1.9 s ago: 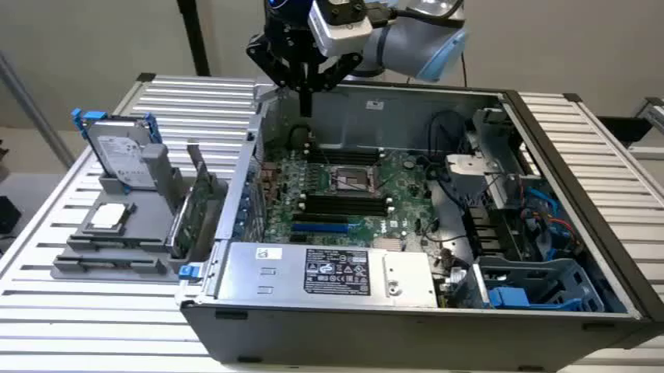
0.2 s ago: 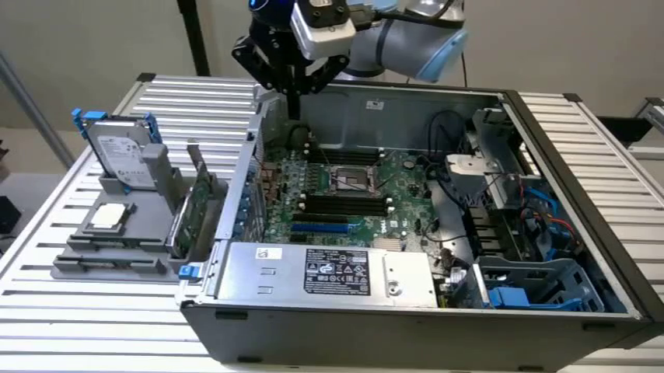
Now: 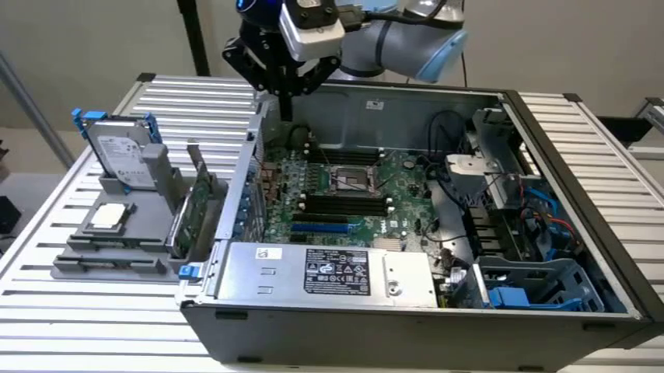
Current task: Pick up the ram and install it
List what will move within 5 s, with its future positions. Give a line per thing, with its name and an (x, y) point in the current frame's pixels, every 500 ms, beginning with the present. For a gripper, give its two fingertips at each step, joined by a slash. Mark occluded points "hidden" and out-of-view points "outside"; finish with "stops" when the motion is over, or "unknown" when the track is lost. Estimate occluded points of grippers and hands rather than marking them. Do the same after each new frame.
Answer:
gripper: (291, 114)/(291, 114) (273, 118)/(273, 118) (253, 122)/(253, 122) (233, 126)/(233, 126) (213, 130)/(213, 130) (191, 134)/(191, 134) (170, 138)/(170, 138) (148, 141)/(148, 141) (127, 145)/(127, 145) (106, 149)/(106, 149) (87, 154)/(87, 154)

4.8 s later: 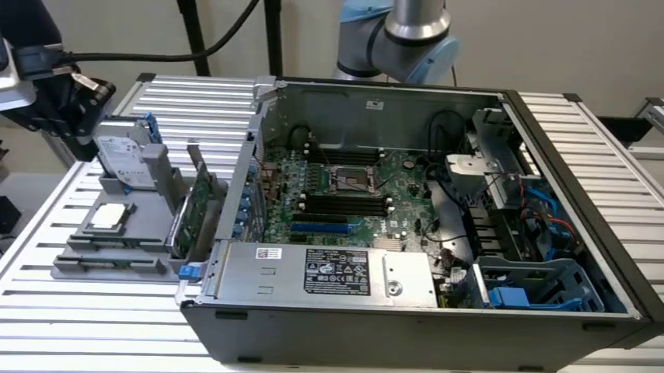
gripper: (94, 152)/(94, 152) (76, 158)/(76, 158) (62, 162)/(62, 162) (61, 162)/(61, 162) (61, 162)/(61, 162) (61, 162)/(61, 162) (60, 163)/(60, 163) (58, 164)/(58, 164) (55, 165)/(55, 165) (53, 166)/(53, 166) (50, 167)/(50, 167)

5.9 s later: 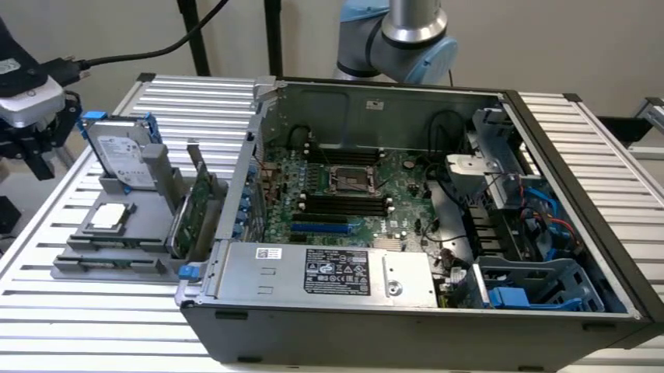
gripper: (48, 171)/(48, 171) (48, 173)/(48, 173) (49, 176)/(49, 176) (50, 179)/(50, 179) (54, 181)/(54, 181) (59, 183)/(59, 183) (62, 184)/(62, 184) (64, 186)/(64, 186) (66, 189)/(66, 189) (69, 194)/(69, 194) (72, 199)/(72, 199)

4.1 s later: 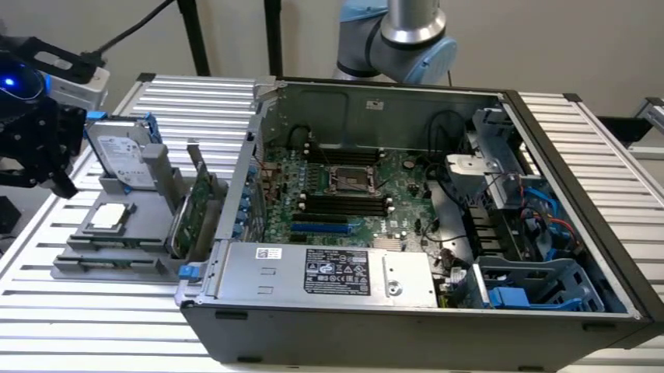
gripper: (67, 190)/(67, 190) (70, 195)/(70, 195) (73, 200)/(73, 200) (76, 205)/(76, 205) (79, 211)/(79, 211) (81, 217)/(81, 217) (84, 222)/(84, 222) (86, 229)/(86, 229) (88, 236)/(88, 236) (102, 210)/(69, 265) (105, 215)/(73, 270)

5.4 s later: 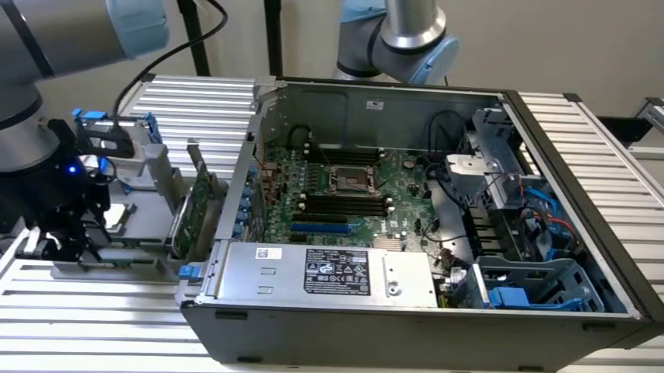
gripper: (107, 218)/(76, 274) (109, 222)/(79, 277) (112, 226)/(82, 281) (114, 229)/(85, 284) (116, 229)/(89, 283) (117, 228)/(92, 282) stops

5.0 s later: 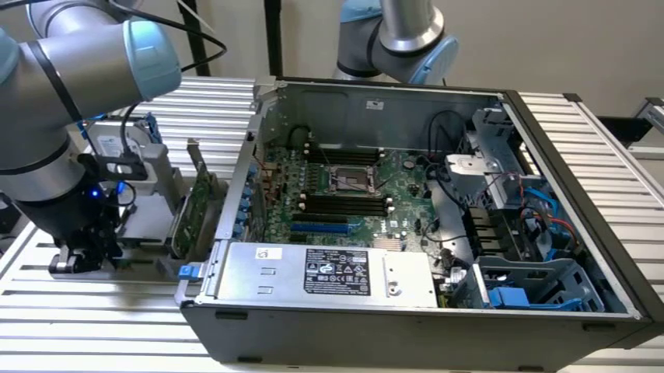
gripper: (117, 231)/(94, 284) (117, 232)/(94, 284) (114, 242)/(100, 276) (109, 262)/(109, 262) stops

